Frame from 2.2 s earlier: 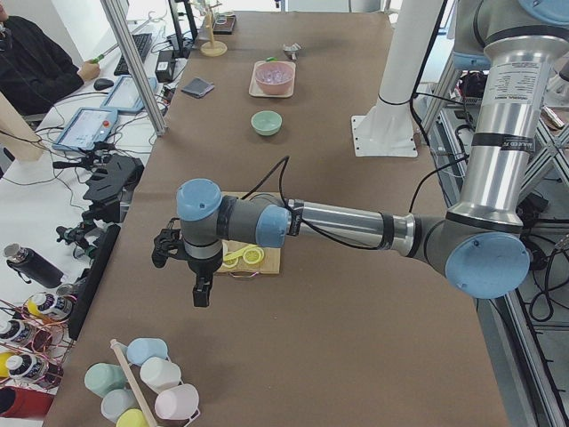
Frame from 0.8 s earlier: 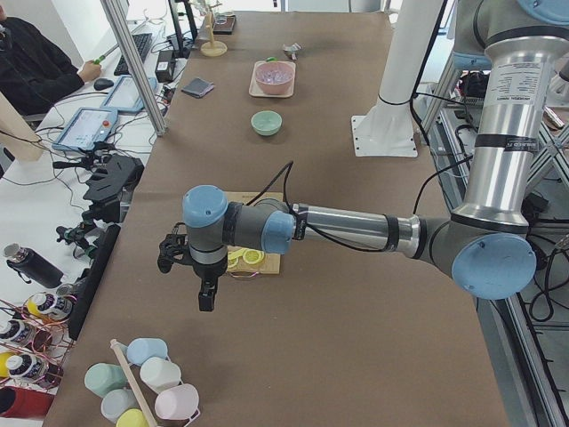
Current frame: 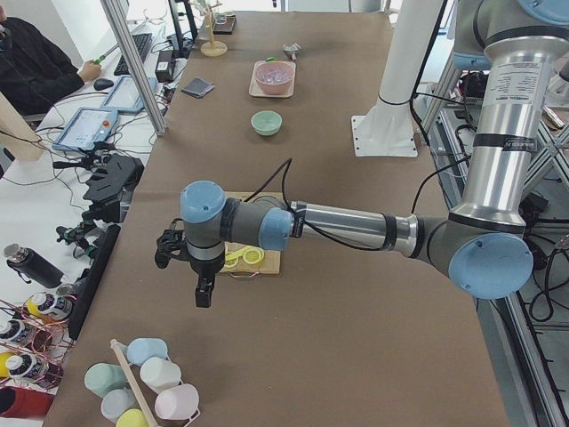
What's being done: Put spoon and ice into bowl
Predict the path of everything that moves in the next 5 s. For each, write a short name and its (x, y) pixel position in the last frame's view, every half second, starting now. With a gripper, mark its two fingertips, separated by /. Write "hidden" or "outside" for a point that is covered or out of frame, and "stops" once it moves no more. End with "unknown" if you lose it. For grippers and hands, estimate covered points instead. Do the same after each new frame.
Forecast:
white spoon: hidden hidden hidden hidden (237, 213) (237, 213) (237, 213) (238, 211) (238, 209) (237, 200) (233, 182)
robot's left gripper: (207, 303)/(214, 272) (203, 296)/(211, 265) (195, 264)/(206, 236) (201, 234)/(212, 212) (219, 220)/(225, 199) (235, 214)/(240, 196) (242, 216)/(246, 201) (243, 218)/(246, 207) (244, 217)/(245, 211) (245, 203)/(246, 200) (239, 177)/(240, 174)
robot's right gripper: (277, 8)/(278, 1) (277, 8)/(277, 1) (276, 8)/(276, 1) (273, 10)/(272, 3) (269, 13)/(268, 6) (267, 14)/(266, 8) (268, 16)/(265, 10) (268, 17)/(265, 11) (269, 17)/(265, 11) (267, 18)/(263, 12) (273, 40)/(265, 35)

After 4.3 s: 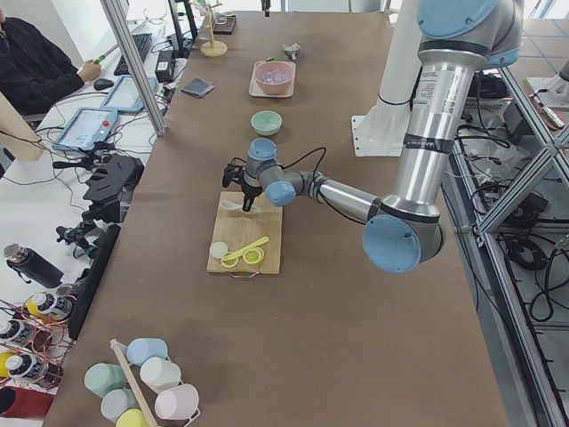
white spoon: (238, 207) (235, 189) (231, 171) (230, 167) (230, 166) (229, 165) (229, 166) (229, 167) (229, 163) (229, 156) (229, 148)
robot's left gripper: (245, 211)/(246, 208) (242, 187)/(243, 184) (238, 172)/(239, 169) (238, 171)/(238, 167) (238, 169)/(238, 166) (237, 169)/(238, 166) (237, 170)/(238, 167) (237, 171)/(238, 167) (237, 171)/(238, 168) (237, 164)/(238, 161) (236, 154)/(237, 151)
robot's right gripper: (268, 17)/(265, 11) (270, 29)/(264, 24) (273, 50)/(263, 46) (274, 60)/(261, 58) (280, 69)/(266, 68) (283, 75)/(271, 74) (283, 78)/(272, 77) (281, 81)/(273, 80) stops

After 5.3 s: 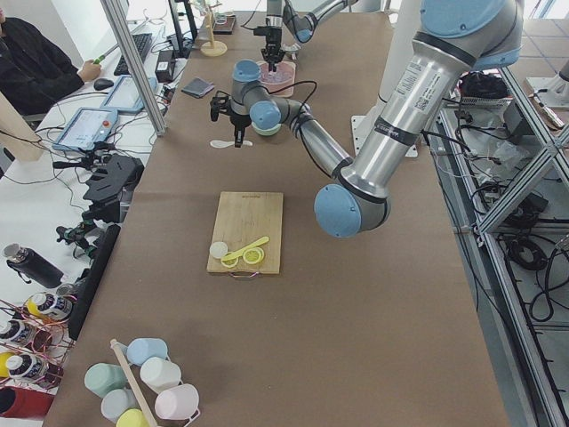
white spoon: (229, 144) (253, 126) (264, 112) (272, 119) (274, 123) stops
clear ice cube: (272, 70) hidden (256, 57) (256, 61) hidden hidden hidden hidden hidden hidden hidden
robot's left gripper: (239, 146)/(239, 143) (262, 127)/(262, 124) (273, 112)/(273, 109) (273, 114)/(272, 105) (256, 128)/(258, 111) (234, 138)/(238, 120) (224, 142)/(229, 123) (198, 154)/(203, 134) (197, 195)/(202, 171) (208, 253)/(211, 225) (218, 275)/(218, 246)
robot's right gripper: (274, 72)/(271, 72) (267, 61)/(264, 61) (258, 59)/(256, 58) (256, 62)/(254, 62) (257, 82)/(256, 80) (260, 103)/(258, 101) (267, 109)/(262, 103) (259, 79)/(256, 73) (255, 47)/(255, 41) (265, 22)/(263, 14) (276, 2)/outside

